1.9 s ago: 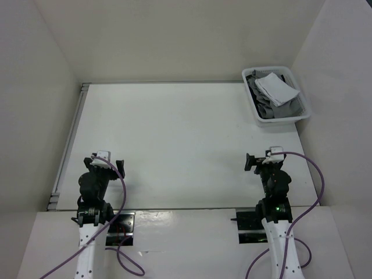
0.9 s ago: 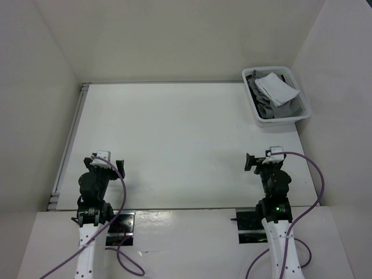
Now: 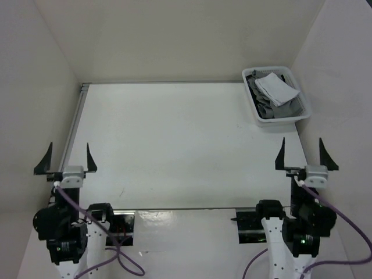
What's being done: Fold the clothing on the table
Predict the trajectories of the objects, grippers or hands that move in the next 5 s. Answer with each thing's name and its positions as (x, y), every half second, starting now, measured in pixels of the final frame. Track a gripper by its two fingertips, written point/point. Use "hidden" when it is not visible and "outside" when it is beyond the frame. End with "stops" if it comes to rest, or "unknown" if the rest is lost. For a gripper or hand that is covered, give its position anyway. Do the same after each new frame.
white cloth garment: (277, 89) (277, 89) (277, 89) (277, 89) (277, 89) (276, 88) (273, 83) (253, 100) (226, 128) (202, 150) (198, 147)
robot's left gripper: (54, 140)/(87, 141) (55, 113)/(85, 112) (95, 120)/(115, 118) (107, 120)/(125, 119) (107, 116)/(125, 115) (109, 117)/(127, 117) (108, 116)/(126, 116) (84, 100)/(109, 104) (100, 119)/(121, 125) (112, 129)/(130, 134) (108, 128)/(127, 133)
robot's right gripper: (286, 135)/(318, 135) (297, 102)/(327, 104) (256, 102)/(276, 102) (251, 100)/(270, 100) (267, 86)/(285, 88) (264, 89)/(276, 90) (270, 86)/(270, 86) (244, 73)/(244, 73) (222, 119)/(237, 112) (201, 141)/(212, 128) (214, 139)/(214, 139)

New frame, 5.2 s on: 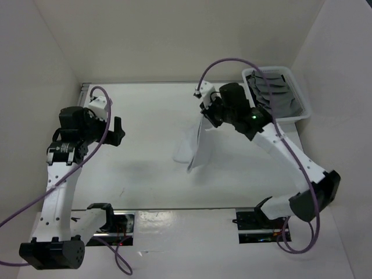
white cloth garment: (196, 145) (198, 156) (200, 167) (186, 167) (184, 131) (183, 128) (183, 127) (183, 126) (183, 126) (186, 126) (204, 132)
robot's left gripper: (105, 126)/(124, 133) (101, 125)/(122, 132) (104, 125)/(124, 134) (109, 127)/(127, 136) (129, 138)/(143, 149) (160, 135)/(171, 149) (157, 135)/(167, 145) (169, 137)/(178, 149) (171, 141)/(178, 151) (169, 143)/(169, 144) (141, 109)/(141, 109)
robot's right gripper: (205, 116)/(205, 116) (198, 133)/(198, 133) (200, 132)/(200, 132) (172, 133)/(172, 133) (205, 106)/(205, 106) (209, 125)/(209, 125) (211, 122)/(211, 122) (213, 123)/(213, 123) (213, 123)/(213, 123) (214, 121)/(214, 121) (229, 104)/(229, 104)

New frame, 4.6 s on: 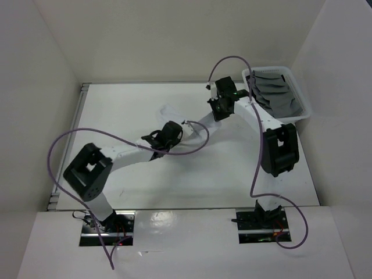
white cloth garment: (187, 126) (208, 133) (220, 138) (209, 138) (210, 138) (211, 137) (212, 136) (211, 134) (197, 131) (182, 129) (186, 145)
robot's left gripper: (166, 138)/(166, 139) (134, 113)/(135, 114) (131, 128)/(147, 143) (160, 138)/(171, 154) (178, 149)/(188, 160) (165, 138)/(179, 144) (169, 142)/(181, 147) (175, 141)/(179, 143) (164, 122)/(164, 122) (151, 119)/(151, 119) (143, 135)/(143, 135)
robot's right gripper: (216, 119)/(216, 119) (227, 107)/(227, 107) (215, 114)/(215, 114) (194, 121)/(194, 121) (198, 117)/(198, 117) (200, 116)/(200, 116) (200, 115)/(200, 115) (202, 115)/(202, 115) (206, 119)/(206, 119) (209, 119)/(209, 119) (213, 125)/(213, 125)

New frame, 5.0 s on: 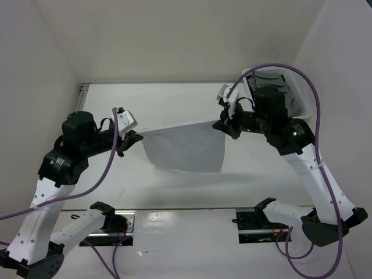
white cloth garment: (186, 147) (184, 148) (186, 141) (187, 133) (188, 129) (188, 130) (187, 132) (183, 136) (180, 141) (178, 144) (178, 144)
robot's left gripper: (143, 136)/(143, 136) (149, 137)/(149, 137) (146, 111)/(146, 111) (138, 102)/(152, 111) (139, 109)/(152, 118) (149, 136)/(159, 148) (147, 127)/(158, 139) (157, 128)/(157, 129) (152, 138)/(152, 138) (139, 138)/(151, 152) (144, 141)/(155, 153)
robot's right gripper: (214, 125)/(214, 125) (208, 126)/(208, 126) (206, 110)/(206, 110) (208, 104)/(213, 100) (213, 104)/(221, 100) (214, 108)/(223, 102) (214, 122)/(221, 116) (215, 122)/(222, 116) (213, 122)/(220, 116) (211, 129)/(219, 122) (209, 133)/(214, 128)

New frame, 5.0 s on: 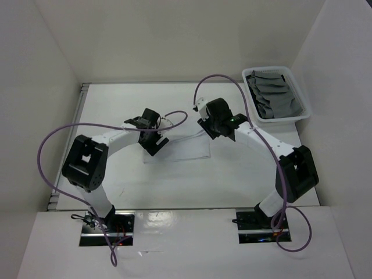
white cloth garment: (178, 144) (178, 144) (178, 144) (177, 145) (176, 145) (174, 145) (174, 145) (174, 146) (174, 142) (174, 134) (174, 128)
robot's left gripper: (144, 141)/(155, 153) (149, 136)/(160, 145) (151, 141)/(157, 147) (154, 144)/(155, 145) (153, 144)/(153, 144) (153, 143)/(153, 144) (152, 143)/(153, 144) (152, 143)/(152, 143) (148, 127)/(149, 128) (144, 109)/(144, 109) (146, 100)/(149, 102)
robot's right gripper: (209, 133)/(214, 128) (208, 133)/(213, 129) (208, 132)/(213, 128) (206, 129)/(211, 125) (204, 134)/(208, 130) (205, 129)/(209, 126) (202, 130)/(205, 127) (203, 129)/(203, 129) (198, 115)/(198, 115) (198, 102)/(198, 102) (199, 97)/(201, 96)

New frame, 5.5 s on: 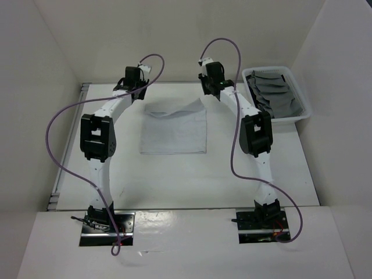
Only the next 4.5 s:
white cloth garment: (174, 128) (174, 130) (174, 130) (174, 130) (173, 131) (172, 138) (170, 149) stops
robot's left gripper: (136, 92)/(142, 94) (131, 109)/(145, 114) (135, 127)/(149, 135) (144, 119)/(159, 124) (146, 125)/(161, 129) (144, 131)/(158, 136) (138, 149)/(153, 155) (108, 117)/(126, 118) (104, 128)/(122, 128) (105, 130)/(123, 130)
robot's right gripper: (204, 89)/(208, 88) (199, 110)/(208, 104) (198, 122)/(206, 115) (192, 127)/(205, 117) (189, 131)/(201, 121) (191, 140)/(203, 131) (197, 143)/(210, 133) (182, 142)/(193, 128) (177, 138)/(186, 125) (178, 136)/(183, 128)

